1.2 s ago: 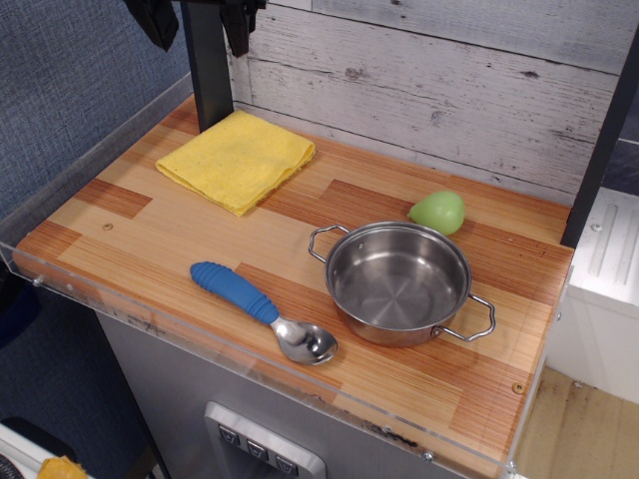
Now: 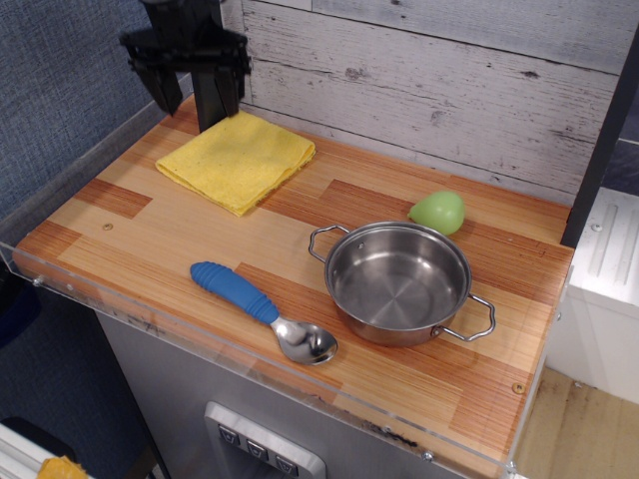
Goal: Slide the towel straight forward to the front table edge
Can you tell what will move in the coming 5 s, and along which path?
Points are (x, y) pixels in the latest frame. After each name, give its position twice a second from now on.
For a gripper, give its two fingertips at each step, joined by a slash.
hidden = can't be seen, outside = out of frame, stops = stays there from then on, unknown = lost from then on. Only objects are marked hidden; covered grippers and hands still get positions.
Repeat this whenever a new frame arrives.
folded yellow towel: (237, 162) (237, 162) (240, 163) (226, 179) (213, 196) (176, 215) (149, 232) (134, 244) (136, 246) stops
black robot gripper: (172, 113)/(232, 116) (198, 154)/(254, 158) (210, 161)/(264, 167) (196, 177)/(251, 184) (183, 193)/(239, 202) (144, 211)/(203, 219) (115, 230)/(177, 237) (97, 245)/(161, 250) (99, 236)/(166, 241) (92, 194)/(163, 194) (73, 132)/(150, 125)

